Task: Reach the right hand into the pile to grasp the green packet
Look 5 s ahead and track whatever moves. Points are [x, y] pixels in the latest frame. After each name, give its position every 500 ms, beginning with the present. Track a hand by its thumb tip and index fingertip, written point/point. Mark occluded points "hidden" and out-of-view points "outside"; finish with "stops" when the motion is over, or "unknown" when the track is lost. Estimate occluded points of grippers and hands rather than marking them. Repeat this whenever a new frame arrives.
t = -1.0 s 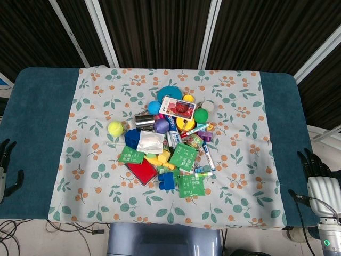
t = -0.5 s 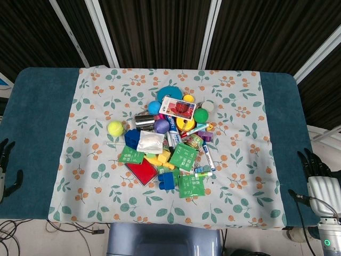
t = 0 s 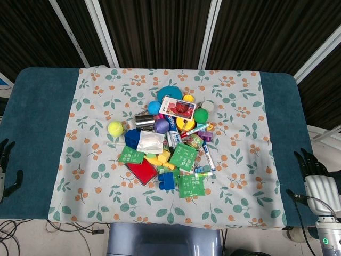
left robot hand: [20, 171]/[14, 142] [19, 171]/[13, 142] [18, 171]/[12, 143] [18, 171]/[11, 143] [17, 171]/[10, 142] [17, 170]/[9, 142] [16, 170]/[7, 142] [15, 170]/[6, 142] stops
right robot hand: [288, 190]/[295, 152] [279, 188]/[283, 152] [252, 175]/[248, 148] [226, 171]/[221, 148] [212, 170]/[206, 153] [205, 169]/[200, 154] [197, 167]/[192, 153] [192, 166]/[187, 155] [189, 166]/[185, 158] [188, 166]/[187, 161] [188, 165]/[187, 161]

